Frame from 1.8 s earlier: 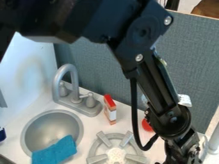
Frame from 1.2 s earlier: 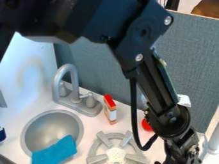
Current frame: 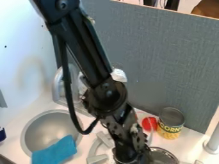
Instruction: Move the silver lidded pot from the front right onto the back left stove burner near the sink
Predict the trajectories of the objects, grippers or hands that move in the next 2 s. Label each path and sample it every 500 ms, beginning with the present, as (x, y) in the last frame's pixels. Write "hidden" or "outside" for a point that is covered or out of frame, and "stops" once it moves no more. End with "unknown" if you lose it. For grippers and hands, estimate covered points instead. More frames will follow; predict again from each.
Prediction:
silver lidded pot: (157, 163) (139, 154) (120, 146) (113, 144) (115, 146)

